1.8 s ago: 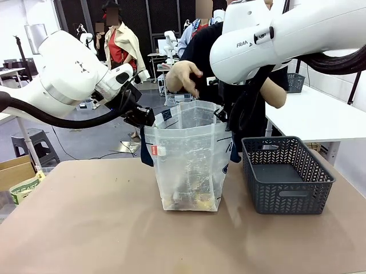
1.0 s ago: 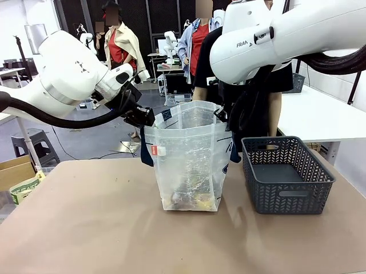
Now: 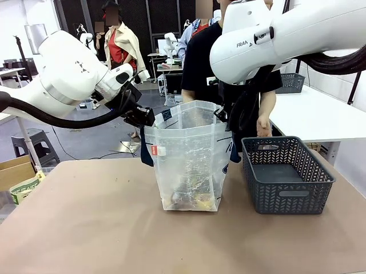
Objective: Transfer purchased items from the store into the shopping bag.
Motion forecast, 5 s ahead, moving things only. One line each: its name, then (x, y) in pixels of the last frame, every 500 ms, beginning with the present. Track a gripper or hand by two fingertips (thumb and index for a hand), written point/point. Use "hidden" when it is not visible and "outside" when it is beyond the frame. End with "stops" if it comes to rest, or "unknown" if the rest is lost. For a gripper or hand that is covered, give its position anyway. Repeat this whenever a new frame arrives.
dark gray plastic basket: (287, 175) (287, 170) (290, 141) (298, 114) (309, 110) (319, 107) (324, 106) stops
hand on the left: (214, 131)/(216, 143) (237, 137)/(237, 154) (260, 126)/(257, 139) (280, 110)/(277, 118) (294, 106)/(296, 114) (308, 102)/(315, 110) (298, 111)/(304, 120) (272, 130)/(273, 137) (246, 148)/(241, 155) (252, 149)/(248, 156) (249, 149)/(244, 155)
hand on the right: (264, 127)/(262, 141) (262, 132)/(266, 142) (262, 116)/(267, 122) (266, 98)/(271, 102) (278, 96)/(284, 99) (290, 95)/(296, 96) outside outside outside outside outside
robot's left gripper: (158, 133)/(158, 133) (158, 133)/(158, 133) (158, 133)/(158, 133) (158, 133)/(158, 133) (158, 133)/(158, 133) (158, 134)/(158, 134) (159, 134)/(159, 134) (169, 136)/(169, 136) stops
robot's right gripper: (232, 133)/(232, 133) (232, 133)/(232, 133) (232, 133)/(232, 133) (232, 133)/(232, 133) (232, 133)/(232, 133) (232, 133)/(232, 133) (231, 135)/(231, 135) (215, 133)/(215, 133) (213, 132)/(213, 132) stops

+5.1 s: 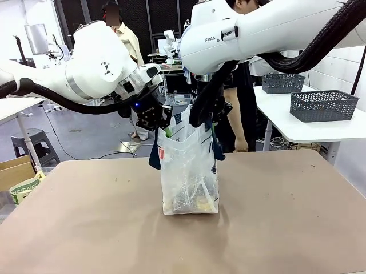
dark gray plastic basket: (283, 83) (283, 83) (289, 87) (294, 91) (300, 94) stops
hand on the left: (248, 149)/(243, 155) (249, 148)/(245, 155) (247, 149)/(242, 154) (244, 149)/(238, 153) (242, 149)/(235, 152) (240, 149)/(234, 152) (239, 149)/(232, 152) (239, 149)/(233, 152) (219, 143)/(214, 149) (202, 139)/(199, 146) (202, 139)/(199, 146)
second person's hand: outside (271, 78)/(272, 83) (276, 80)/(278, 85) (281, 83)/(283, 87) (286, 86)/(289, 90) outside outside outside outside outside outside
robot's left gripper: (170, 137)/(169, 137) (170, 137)/(170, 137) (179, 139)/(179, 139) (187, 140)/(186, 140) (186, 140)/(186, 140) (186, 140)/(186, 140) (191, 137)/(182, 140) (198, 127)/(178, 136) (201, 121)/(178, 134) (202, 128)/(178, 139) (198, 135)/(176, 140)
robot's right gripper: (211, 132)/(211, 132) (210, 133)/(210, 133) (203, 135)/(202, 135) (198, 135)/(198, 135) stops

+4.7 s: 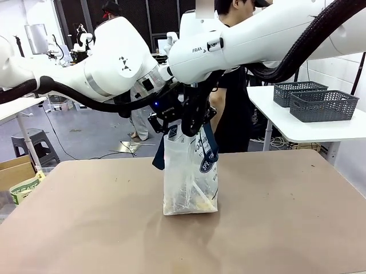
robot's left gripper: (200, 131)/(176, 139) (195, 137)/(179, 141) (188, 139)/(183, 140) stops
robot's right gripper: (196, 134)/(195, 134) (196, 134)/(195, 134) (195, 134)/(195, 134) (194, 134)/(194, 134) (194, 130)/(190, 129) (212, 119)/(195, 115) (239, 107)/(214, 102) (243, 100)/(227, 97) (250, 109)/(244, 111) stops

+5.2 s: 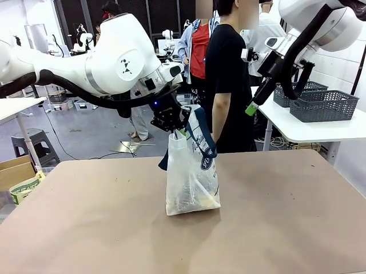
translucent shopping bag with navy handles: (192, 162) (172, 152) (152, 143) (114, 143) (90, 152) (65, 156) (55, 159) (58, 165) (61, 172) stops
robot's left gripper: (184, 138)/(183, 138) (168, 125)/(168, 125) (143, 115)/(143, 115) (108, 117)/(108, 117) (74, 126)/(74, 126) (46, 127)/(46, 127) (38, 134)/(37, 134) (43, 139)/(42, 139) (49, 153)/(48, 153) stops

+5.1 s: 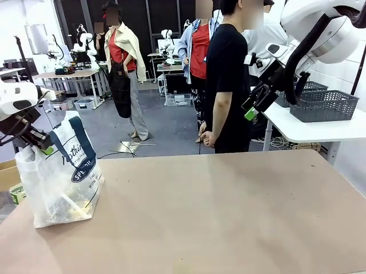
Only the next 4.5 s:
robot's left gripper: (49, 153)/(46, 151) (53, 149)/(39, 144) (55, 147)/(33, 138) (55, 142)/(34, 132) (54, 142)/(33, 131) (76, 137)/(64, 125) (104, 128)/(105, 114) (112, 130)/(115, 116) stops

